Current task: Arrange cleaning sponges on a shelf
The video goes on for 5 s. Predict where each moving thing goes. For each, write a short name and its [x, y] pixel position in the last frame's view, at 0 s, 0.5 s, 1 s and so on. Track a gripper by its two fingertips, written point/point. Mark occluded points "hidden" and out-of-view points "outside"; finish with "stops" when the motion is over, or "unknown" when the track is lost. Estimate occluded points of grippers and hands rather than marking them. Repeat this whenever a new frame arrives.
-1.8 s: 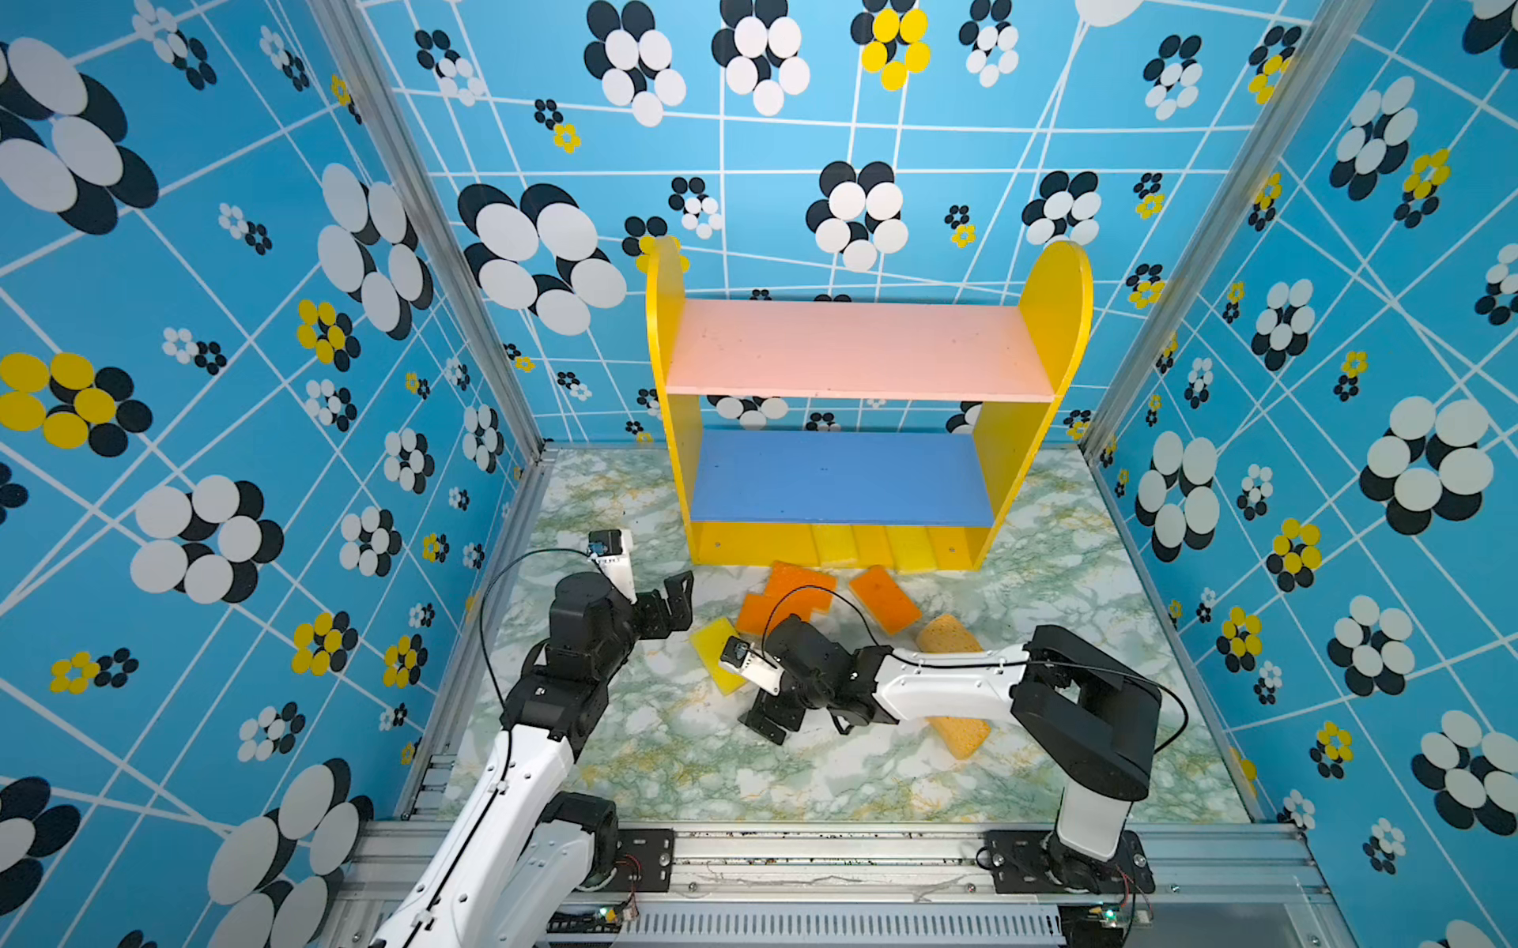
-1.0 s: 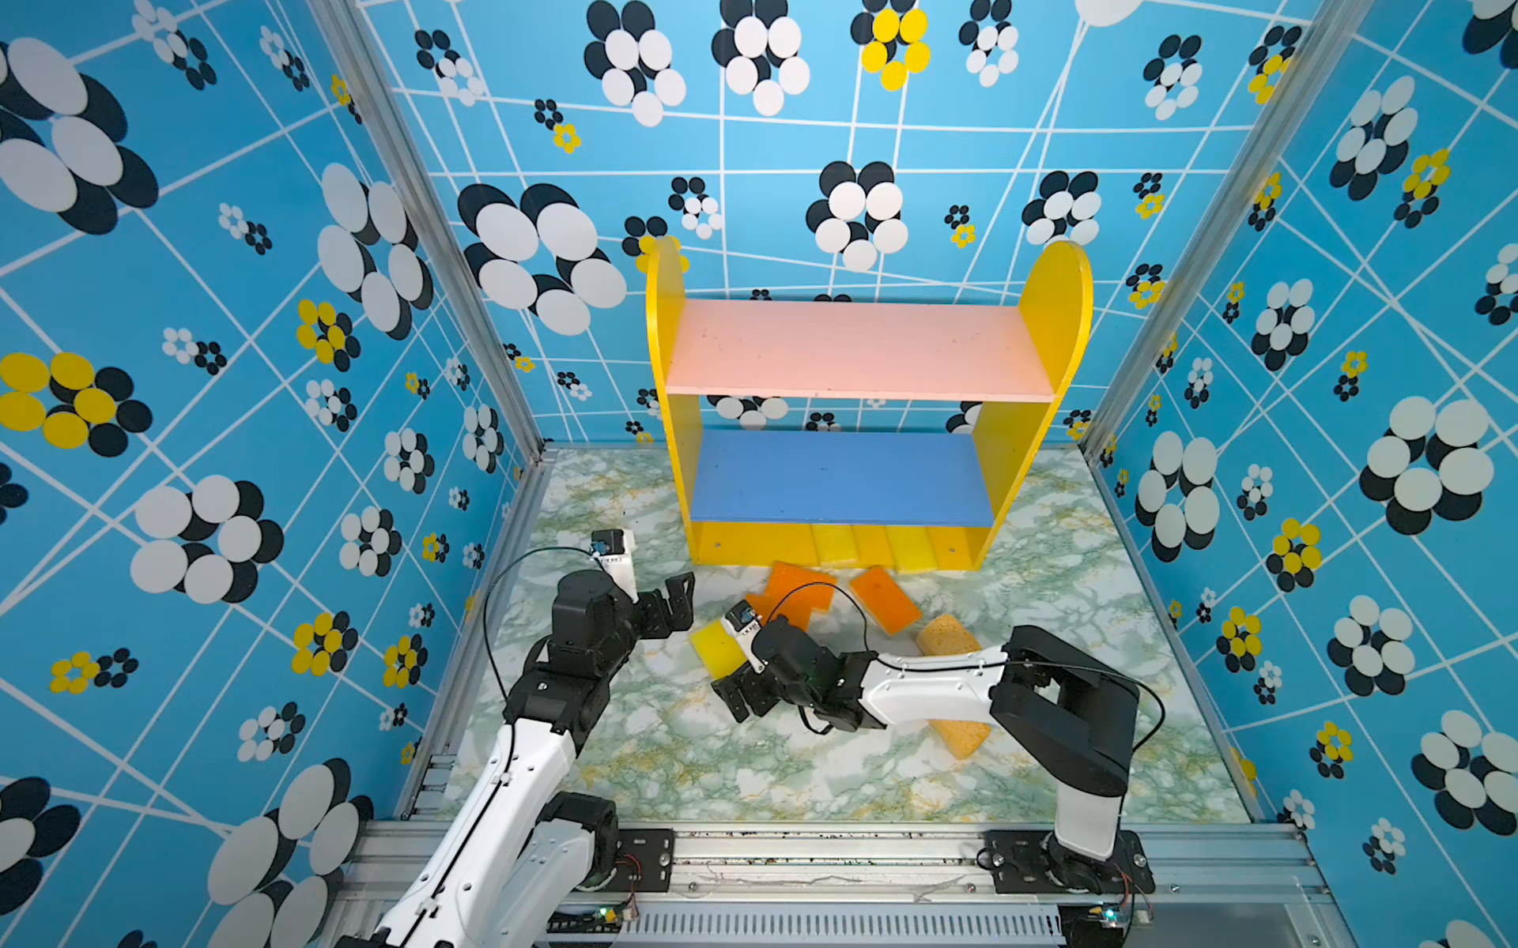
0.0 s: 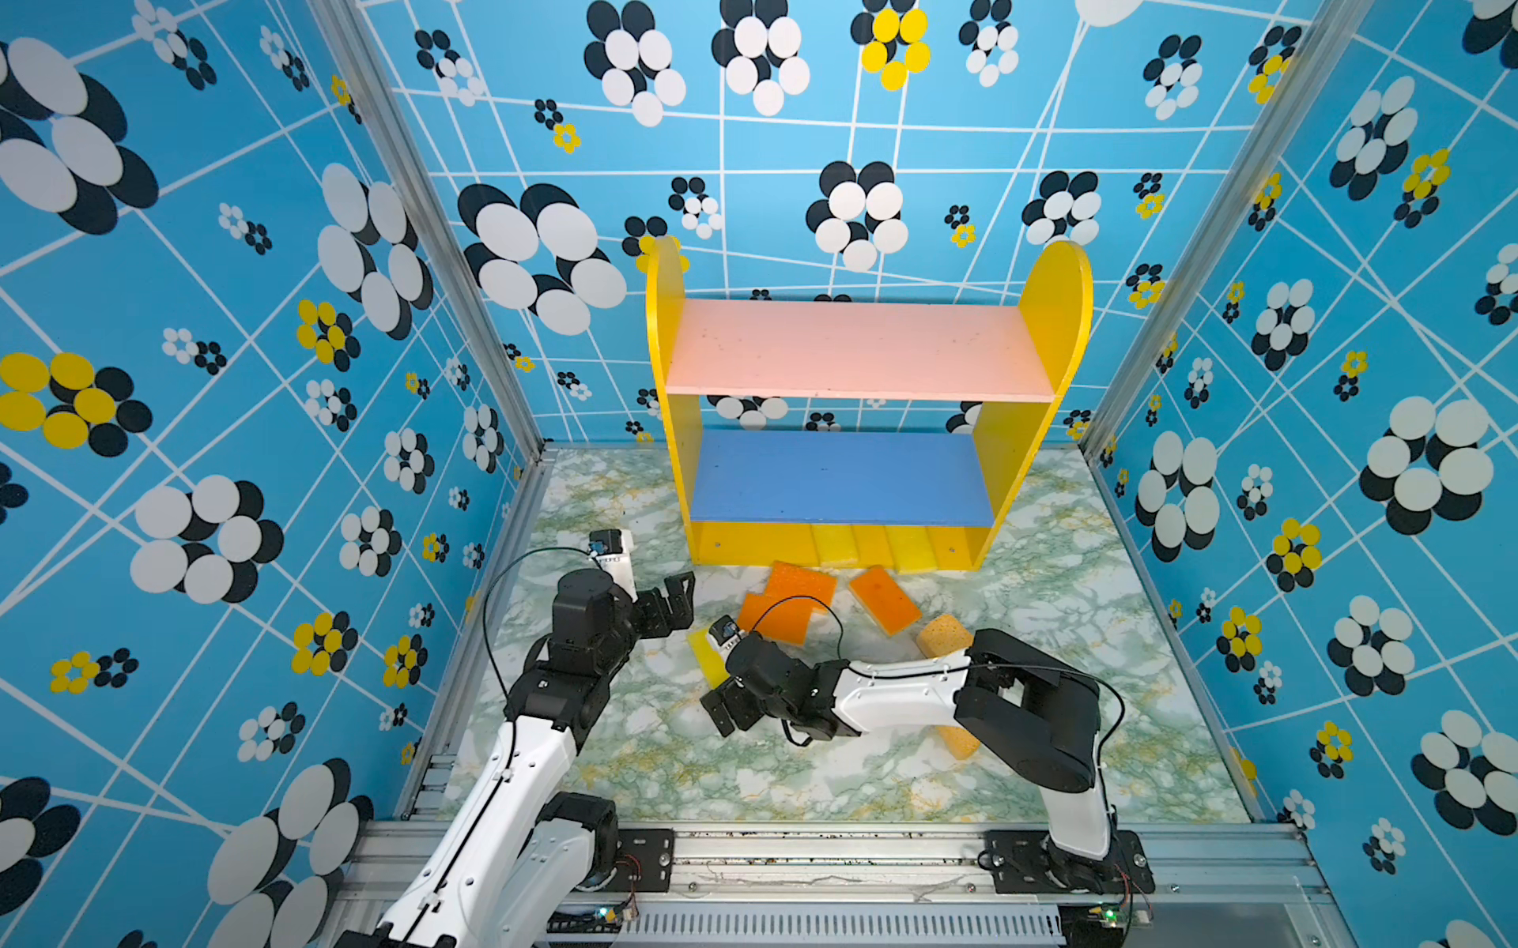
yellow sponge: [719, 656] [720, 656] [721, 656] [721, 656] [721, 656] [720, 656] [716, 656] [712, 655] [714, 646] [720, 627] [737, 595]
robot's left gripper: [636, 583]/[692, 576] [643, 629]/[699, 613] [672, 673]/[731, 657] [683, 679]/[742, 661] [691, 683]/[749, 666] [693, 685]/[752, 672] [692, 689]/[742, 679] [681, 700]/[722, 690] [685, 688]/[724, 683] [697, 666]/[737, 668] [716, 628]/[757, 633]
robot's right gripper: [703, 701]/[747, 665] [734, 683]/[775, 649] [785, 600]/[832, 578] [802, 605]/[851, 588] [811, 604]/[861, 588] [813, 607]/[863, 592] [813, 608]/[863, 593] [813, 608]/[863, 594] [813, 608]/[863, 594] [816, 606]/[866, 592] [826, 605]/[878, 593]

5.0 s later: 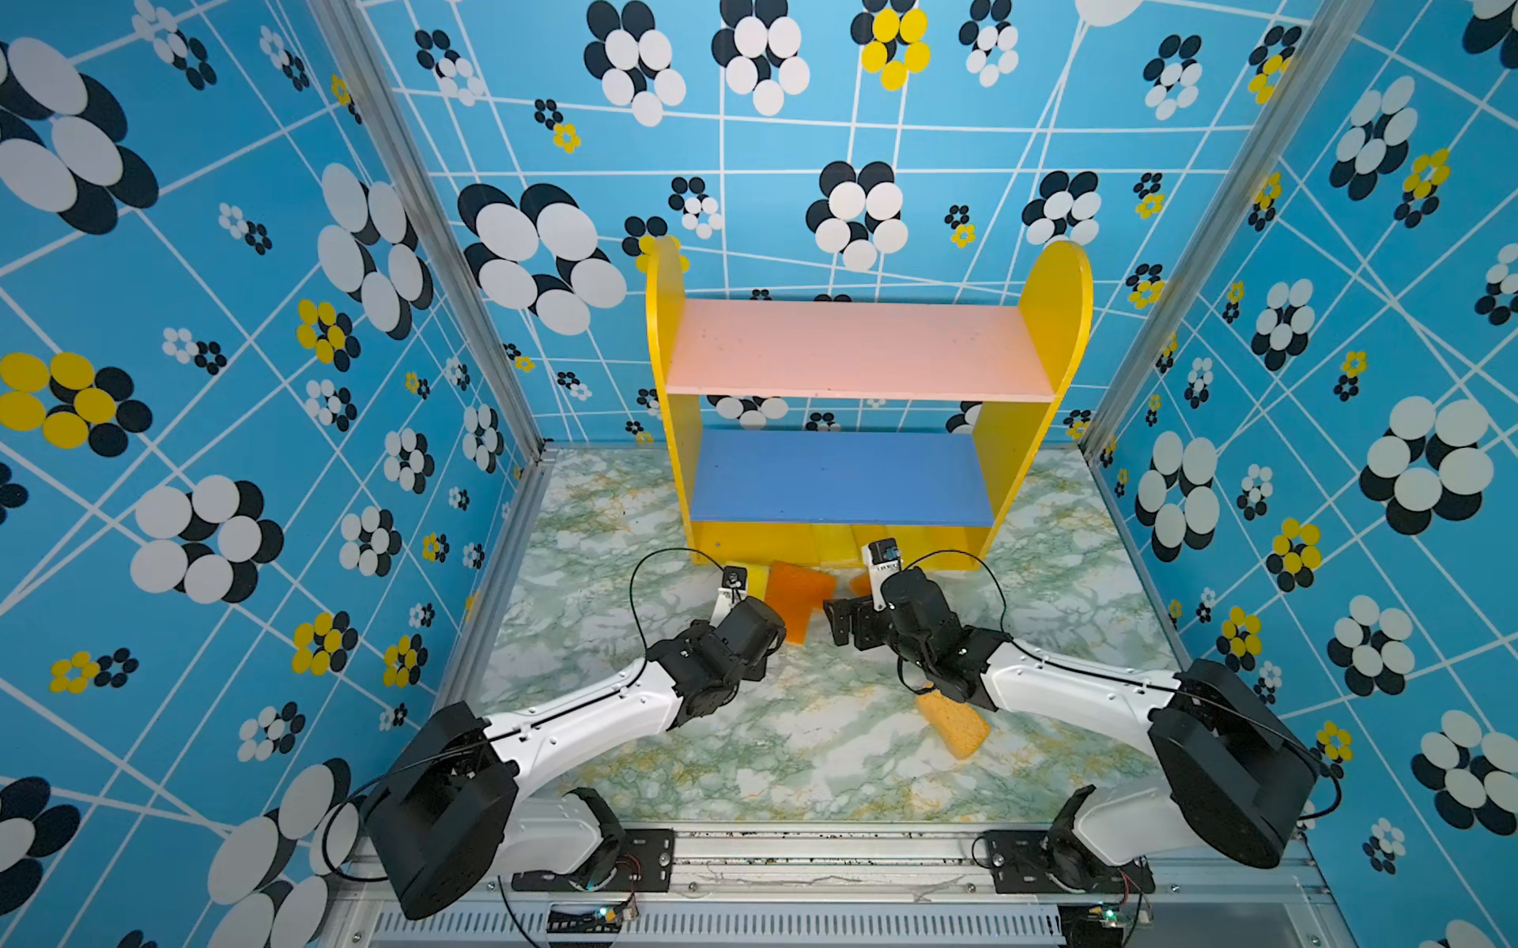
yellow sponge: [735, 597] [760, 566] [757, 553] [754, 548] stops
robot's left gripper: [715, 630]/[756, 636] [730, 601]/[769, 606] [740, 587]/[778, 591] [740, 574]/[776, 577] [734, 569]/[770, 571] [733, 560]/[770, 562] [734, 554]/[771, 557] [733, 554]/[767, 556] stops

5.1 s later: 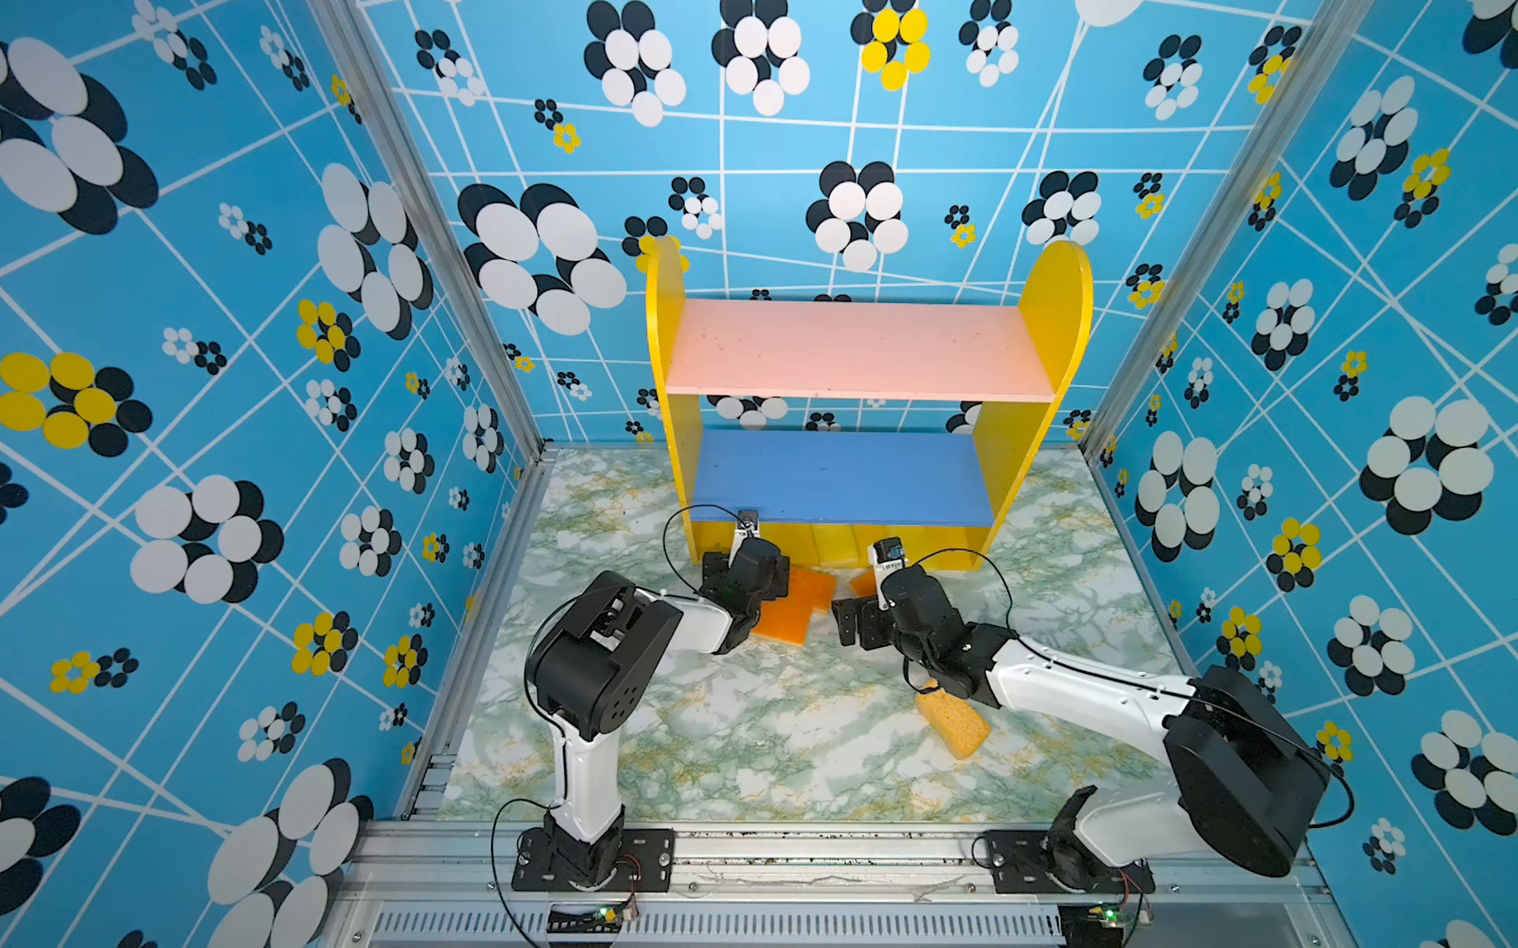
robot's left gripper: [723, 555]/[776, 559] [719, 565]/[773, 572] [697, 561]/[757, 567] [675, 588]/[737, 589] [692, 616]/[751, 619] [713, 619]/[769, 623] [735, 619]/[787, 623] stops
robot's right gripper: [834, 605]/[887, 594] [837, 609]/[891, 595] [843, 580]/[898, 570] [860, 568]/[916, 561] [864, 583]/[919, 581] [859, 598]/[914, 598] [862, 599]/[917, 599] [904, 584]/[960, 596] [906, 575]/[961, 588] [913, 583]/[968, 597] [911, 585]/[965, 600]

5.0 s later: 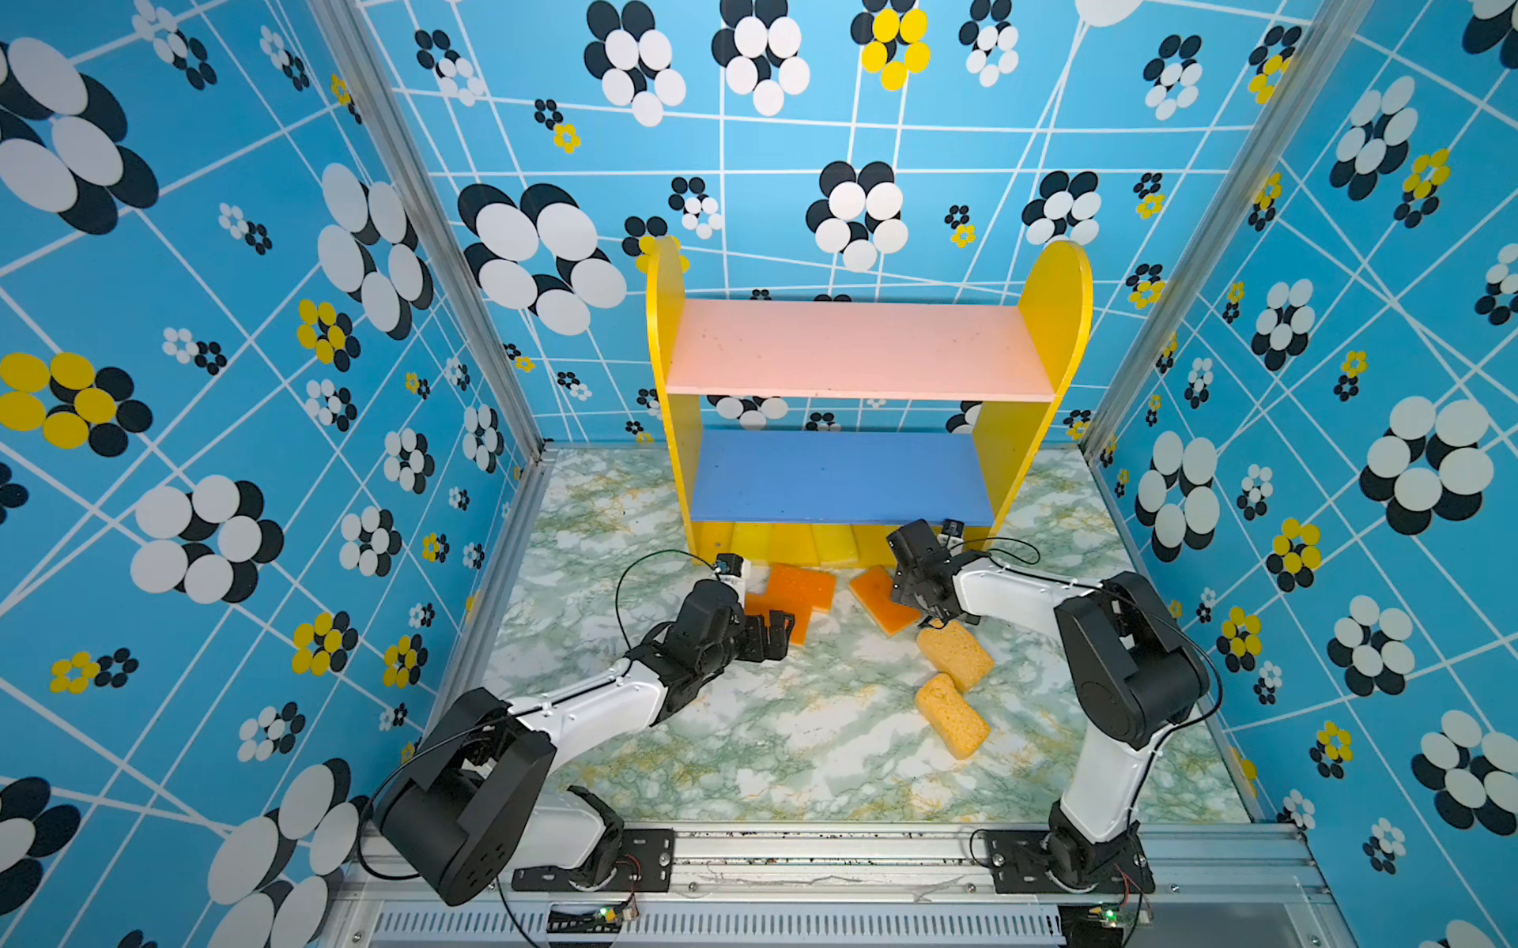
orange sponge: [799, 588] [799, 588] [799, 588] [799, 588] [799, 588] [799, 588] [799, 589] [800, 598] [806, 613] [817, 621] [825, 628]
robot's left gripper: [741, 615]/[793, 619] [740, 614]/[792, 618] [740, 614]/[792, 618] [740, 612]/[791, 617] [724, 610]/[776, 611] [708, 621]/[761, 621] [698, 623]/[751, 621] [696, 624]/[749, 621] [688, 622]/[741, 617] [677, 613]/[730, 606] [673, 614]/[726, 606]
robot's right gripper: [911, 585]/[965, 600] [911, 582]/[964, 599] [920, 592]/[975, 610] [908, 584]/[962, 599] [890, 607]/[941, 607] [821, 586]/[868, 579] [780, 573]/[822, 568] [777, 600]/[819, 593] [778, 659]/[822, 643] [748, 648]/[791, 628] [747, 654]/[791, 634]

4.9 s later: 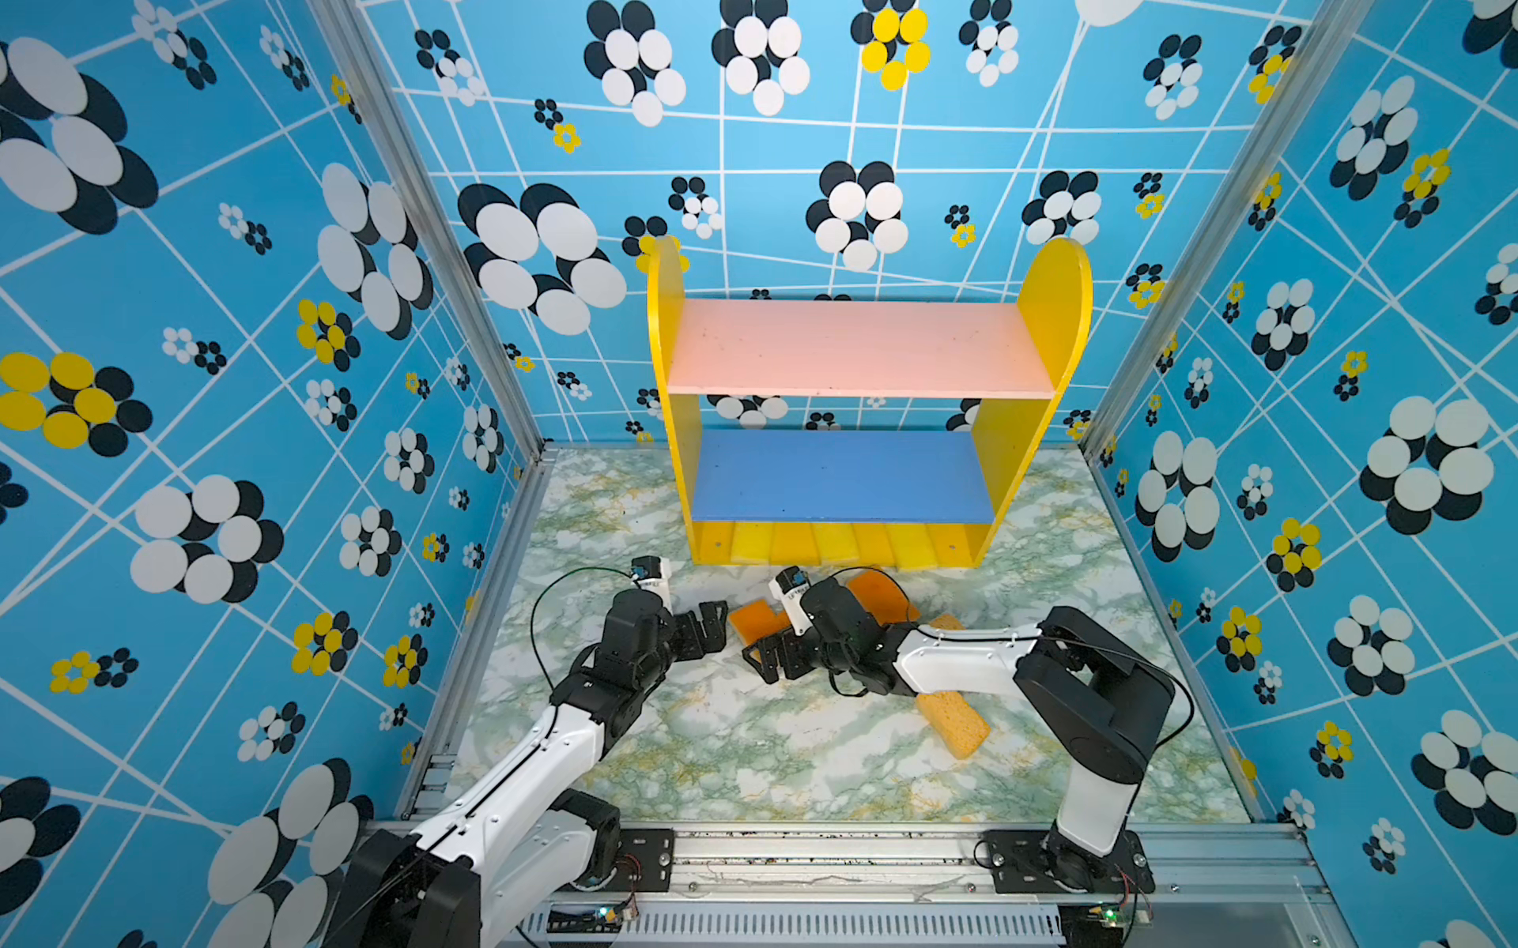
orange sponge: [766, 633] [768, 633] [768, 633] [768, 635] [768, 635] [768, 635] [768, 633] [768, 620] [824, 579] [894, 533] [927, 491]
robot's right gripper: [744, 654]/[787, 635] [761, 662]/[806, 642] [756, 675]/[803, 651] [753, 675]/[801, 648] [753, 675]/[800, 649] [758, 676]/[801, 651] [769, 671]/[802, 652] [769, 656]/[798, 640] [809, 625]/[841, 610] [883, 569]/[919, 562] [911, 519]/[948, 518]

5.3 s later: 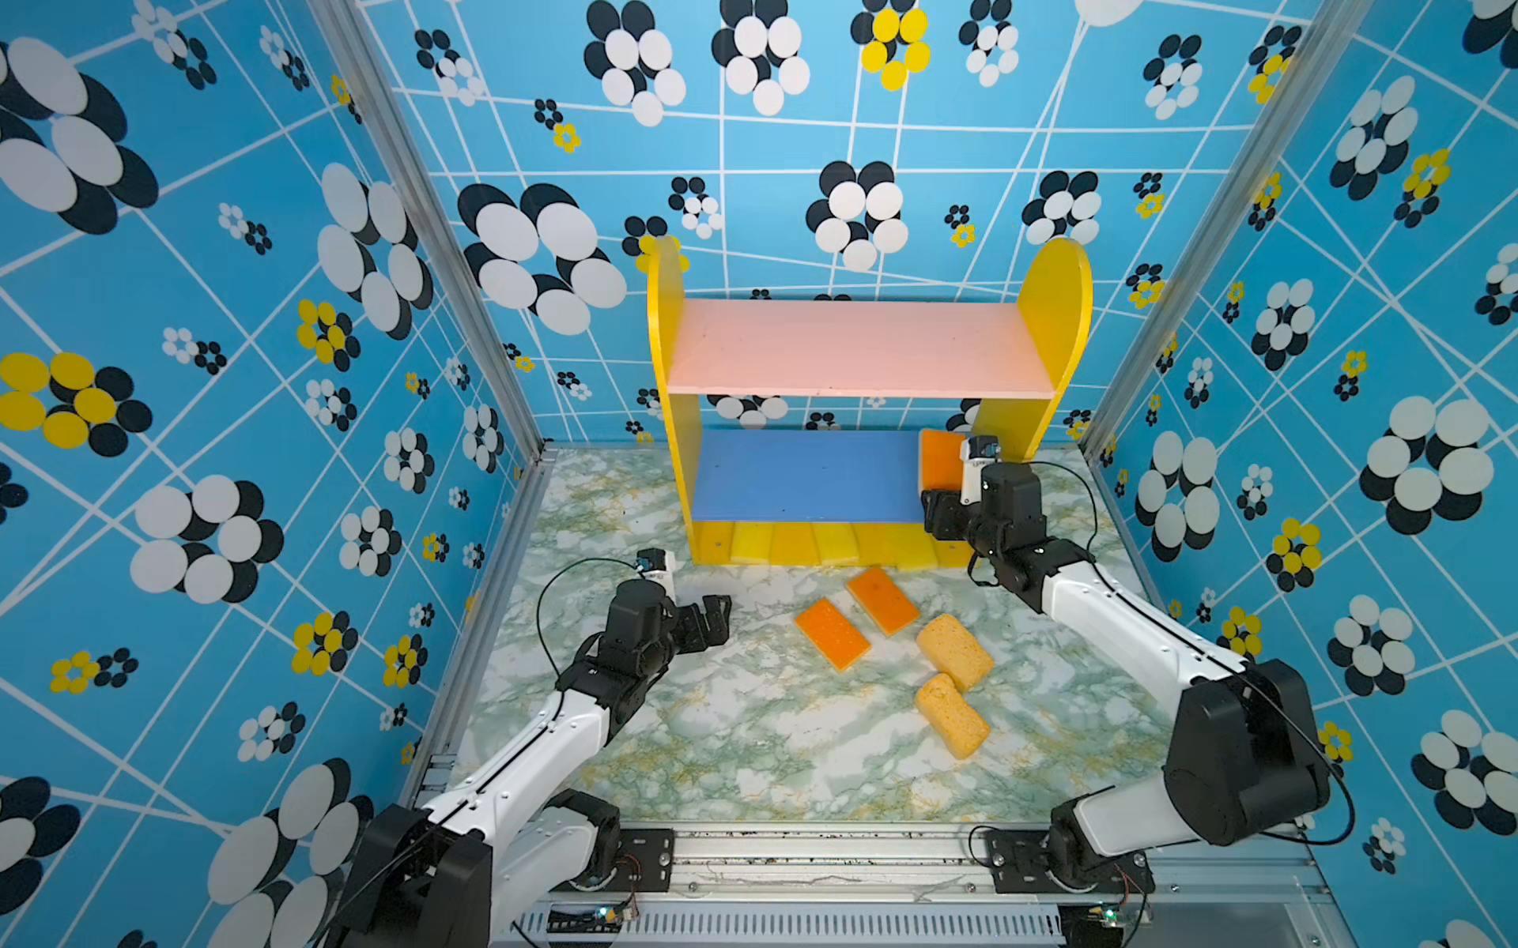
robot's right gripper: [923, 495]/[958, 495] [915, 498]/[950, 498] [910, 498]/[952, 498] [903, 494]/[956, 492] [881, 517]/[931, 498] [844, 616]/[889, 590] [822, 663]/[866, 636] stops

